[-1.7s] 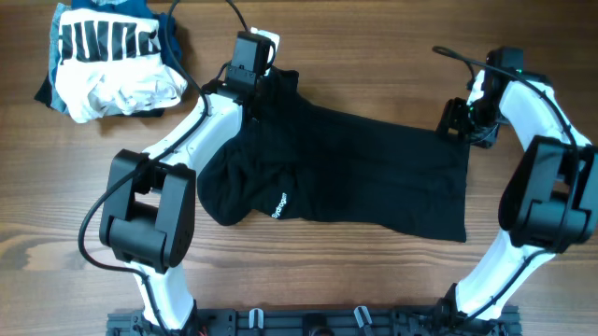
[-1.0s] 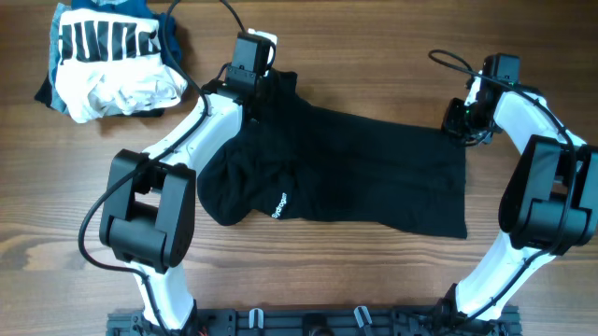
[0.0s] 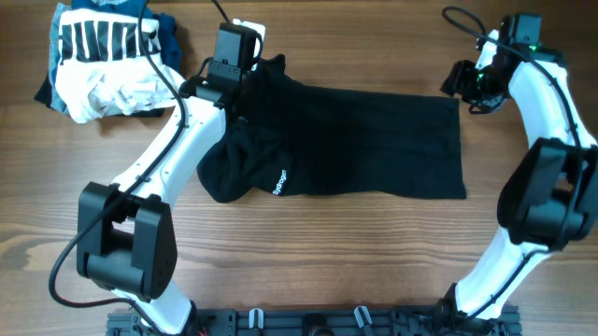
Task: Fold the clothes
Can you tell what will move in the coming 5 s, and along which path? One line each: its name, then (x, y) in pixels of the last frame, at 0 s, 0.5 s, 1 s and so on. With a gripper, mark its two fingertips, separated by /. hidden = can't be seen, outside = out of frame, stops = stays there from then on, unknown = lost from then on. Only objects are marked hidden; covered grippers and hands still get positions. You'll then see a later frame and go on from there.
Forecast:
black garment with white logo: (328, 141) (328, 141) (328, 143) (325, 153) (323, 158) (323, 159) (346, 155) (383, 149) (362, 150) (349, 151) (349, 151)
robot's left gripper: (249, 69)/(249, 69) (250, 70)/(250, 70) (249, 75)/(249, 75) (237, 113)/(237, 113) (237, 159)/(249, 162) (213, 156)/(256, 159) (180, 136)/(224, 131) (171, 135)/(215, 128) (171, 135)/(215, 128) (193, 140)/(233, 131) (264, 163)/(296, 159)
robot's right gripper: (442, 88)/(466, 98) (437, 103)/(444, 106) (447, 100)/(447, 100) (458, 122)/(458, 122) (448, 150)/(451, 151) (437, 148)/(474, 164) (441, 165)/(442, 165) (510, 132)/(511, 133) (394, 126)/(404, 128) (383, 94)/(410, 100) (395, 84)/(424, 91)

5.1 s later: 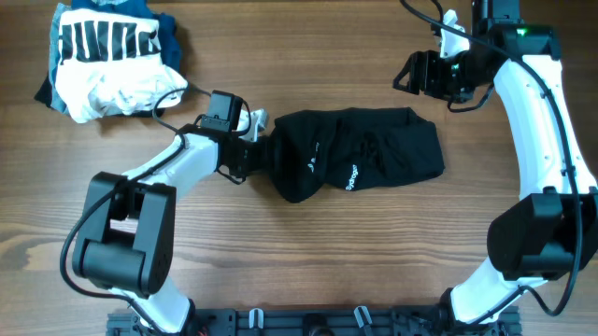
black garment with white logo: (349, 151) (329, 151) (336, 149) (362, 147) (358, 143) (358, 143) (358, 143) (361, 141) (370, 139) stops
robot's left gripper: (269, 166)/(291, 162) (255, 146)/(256, 146) (293, 132)/(293, 132) (391, 130)/(391, 130) (378, 130)/(401, 144) (304, 29)/(351, 43) (234, 68)/(279, 64) (233, 68)/(278, 64) (233, 71)/(278, 66) (304, 95)/(347, 110) (319, 144)/(353, 167)
robot's right gripper: (398, 85)/(423, 91) (396, 141)/(396, 141) (384, 160)/(384, 160) (381, 158)/(381, 158) (440, 84)/(441, 85) (420, 97)/(427, 100) (381, 125)/(400, 125) (395, 126)/(395, 126) (413, 138)/(419, 140) (433, 80)/(467, 94) (438, 80)/(473, 97)

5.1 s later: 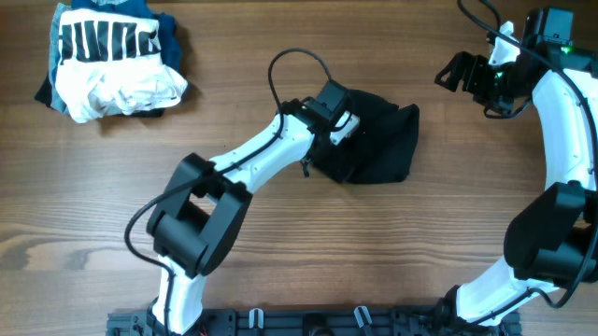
black garment with white logo: (368, 138) (361, 137) (360, 136) (360, 136) (360, 136) (353, 121) (191, 65) (28, 9) (14, 45) (73, 35) (79, 40)
robot's left gripper: (315, 151)/(348, 174) (296, 136)/(321, 151) (258, 106)/(293, 125) (376, 136)/(397, 178) (372, 153)/(390, 191) (364, 148)/(365, 148) (279, 15)/(280, 15) outside (38, 26)/(39, 26) (133, 29)/(157, 41) (153, 16)/(201, 27)
robot's right gripper: (438, 79)/(473, 96) (438, 79)/(473, 96) (439, 75)/(476, 92) (467, 58)/(504, 76) (468, 59)/(505, 78) (467, 61)/(504, 80) (467, 61)/(504, 80) (465, 67)/(502, 86) stops

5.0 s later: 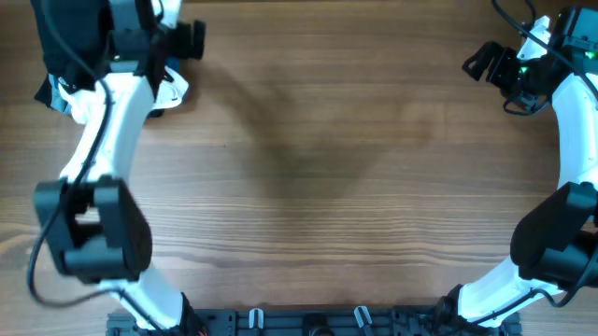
black garment with white logo: (79, 40) (94, 43) (109, 46) (121, 49) stops
robot's left gripper: (153, 16)/(201, 27) (58, 26)/(102, 5) (92, 43)/(130, 25) (107, 27)/(156, 12) (104, 27)/(154, 12) (104, 27)/(155, 12) (104, 27)/(155, 12) (104, 27)/(155, 12) (104, 27)/(155, 12) (122, 60)/(175, 49) (155, 165)/(204, 166)
robot's right gripper: (466, 66)/(501, 88) (466, 66)/(501, 87) (465, 68)/(500, 90) (500, 44)/(548, 62) (505, 76)/(555, 98) (484, 73)/(552, 60) (422, 172)/(466, 169) (428, 173)/(474, 172) stops

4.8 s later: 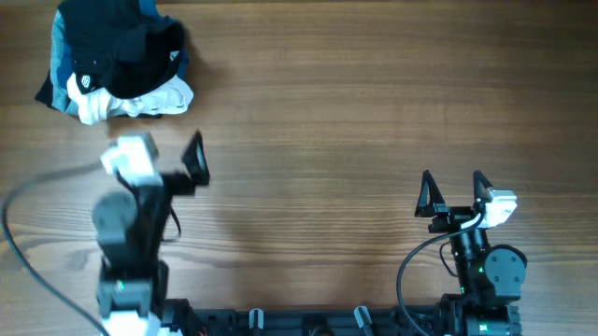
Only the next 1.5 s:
robot's left gripper: (145, 130)/(195, 128) (154, 178)/(201, 177) stops

